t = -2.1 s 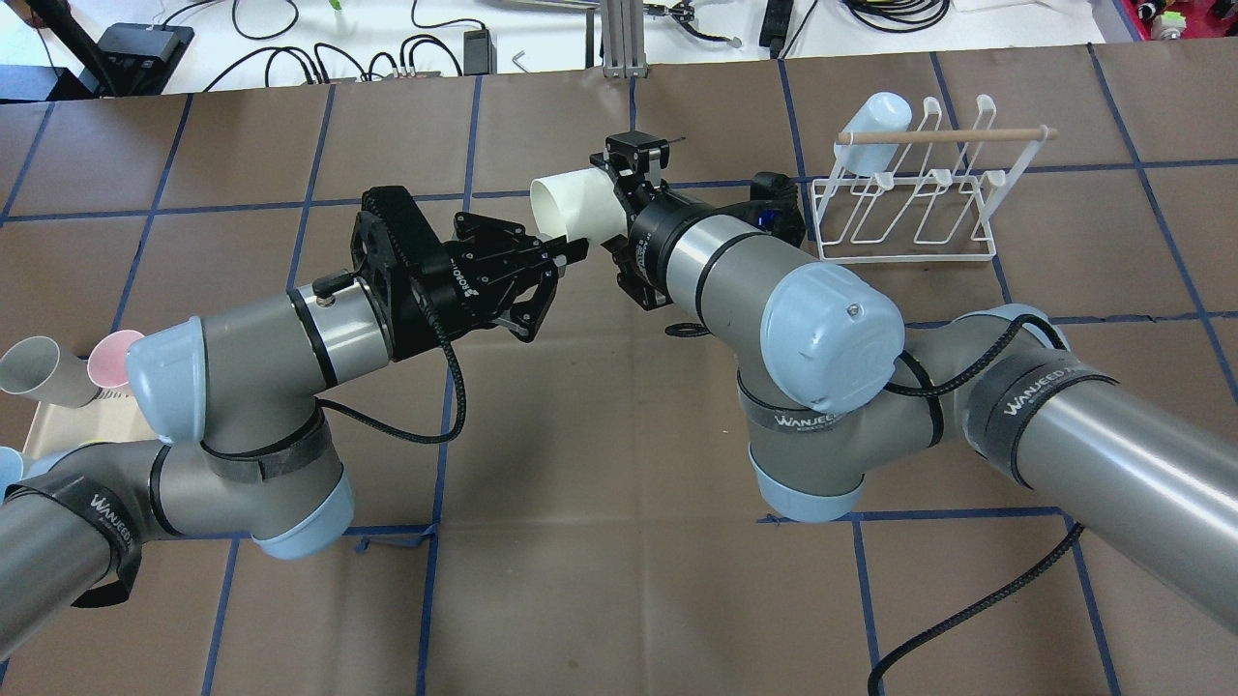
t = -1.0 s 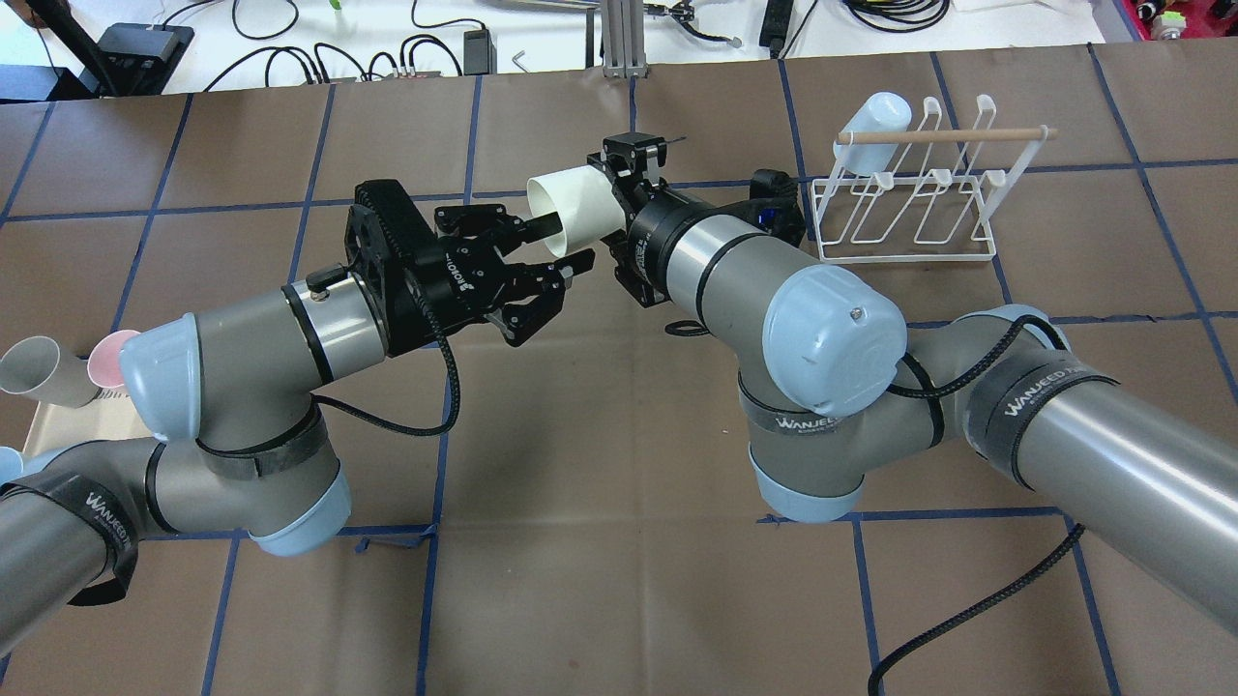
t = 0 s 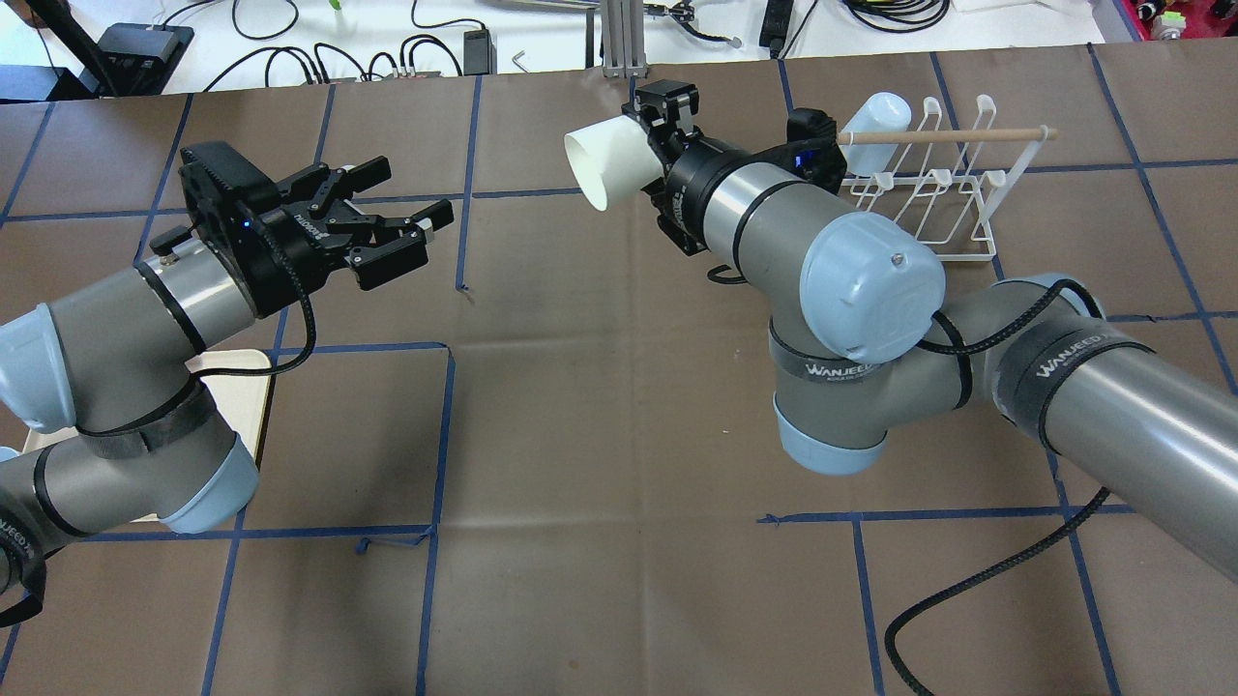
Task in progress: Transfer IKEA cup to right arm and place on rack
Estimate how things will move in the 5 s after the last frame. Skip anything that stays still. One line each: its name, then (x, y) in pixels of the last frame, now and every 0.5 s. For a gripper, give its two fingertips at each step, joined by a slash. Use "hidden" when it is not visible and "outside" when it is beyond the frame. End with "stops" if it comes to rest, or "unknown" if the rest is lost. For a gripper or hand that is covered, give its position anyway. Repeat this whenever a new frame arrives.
white cup: (613, 160) (735, 105) (820, 70) (906, 36) (966, 19) (988, 24) (988, 44) (987, 68) (984, 96) (981, 124) (981, 126)
robot's left gripper: (392, 165)/(450, 205) (315, 152)/(382, 162) (323, 208)/(398, 200) (282, 263)/(374, 247) (256, 285)/(356, 272) (259, 271)/(357, 258) stops
robot's right gripper: (637, 108)/(647, 172) (743, 54)/(771, 107) (826, 41)/(869, 76) outside/(946, 1) outside outside (982, 4)/(1034, 8) (972, 32)/(1023, 37) (970, 49)/(1020, 54) (968, 51)/(1037, 59) outside/(1066, 8)

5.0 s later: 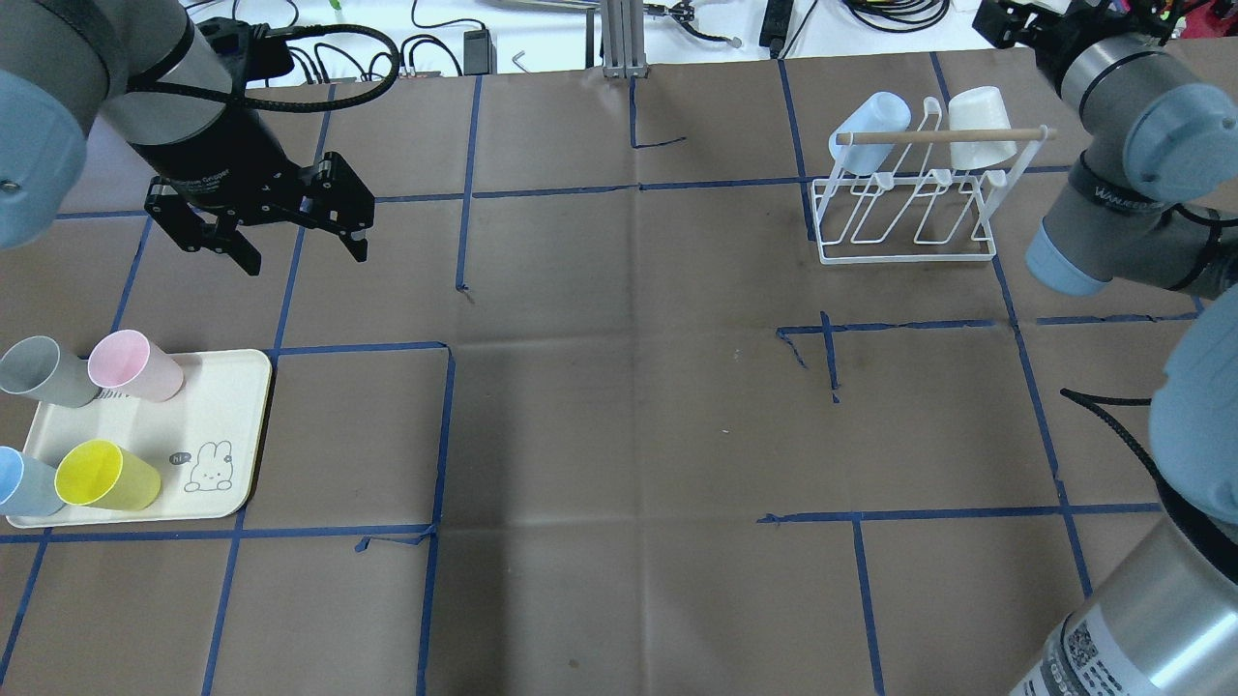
robot's right gripper: outside/(1069, 3) outside outside/(989, 11) (820, 121)/(901, 139) (823, 227)/(913, 250) (829, 266)/(934, 270) (818, 275)/(924, 276) (827, 272)/(931, 278) stops

